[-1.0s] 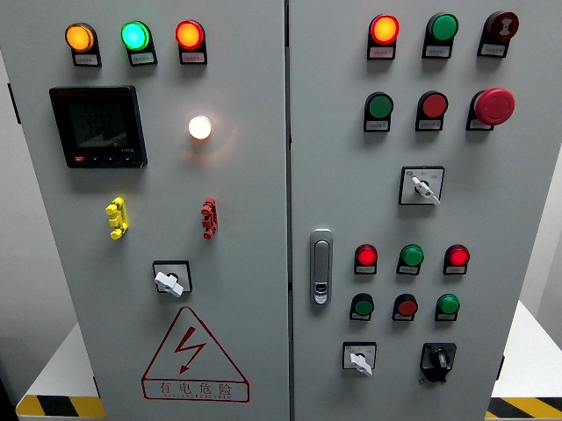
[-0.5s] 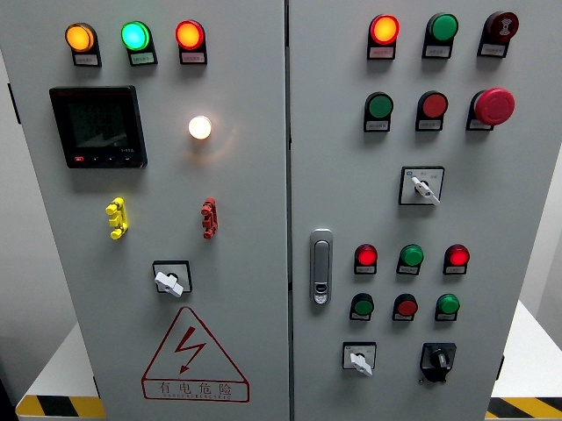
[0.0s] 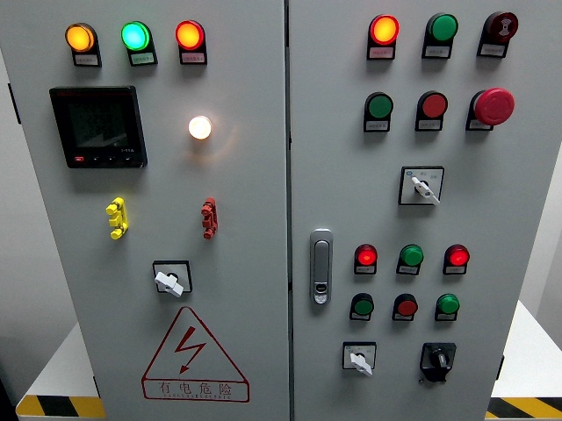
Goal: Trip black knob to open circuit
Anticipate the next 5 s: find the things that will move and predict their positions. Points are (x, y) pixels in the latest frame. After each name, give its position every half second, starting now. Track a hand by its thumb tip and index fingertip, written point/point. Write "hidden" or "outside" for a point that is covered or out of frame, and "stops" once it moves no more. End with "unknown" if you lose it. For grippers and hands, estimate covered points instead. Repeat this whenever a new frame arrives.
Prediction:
right robot hand: outside outside outside outside outside outside outside (470, 419)/(471, 403) (464, 417)/(464, 388) (454, 407)/(453, 377) (444, 403)/(446, 373)

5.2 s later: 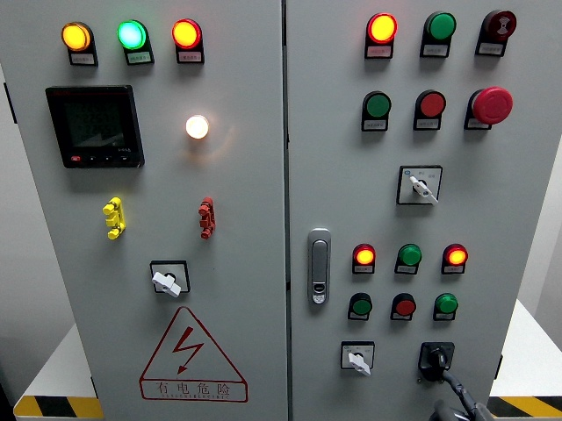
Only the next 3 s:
right robot hand: (440, 403)/(444, 374) (435, 403)/(441, 375) (430, 403)/(436, 375) (429, 407)/(435, 377) (440, 406)/(442, 377) (453, 407)/(452, 376) (453, 416)/(467, 386)

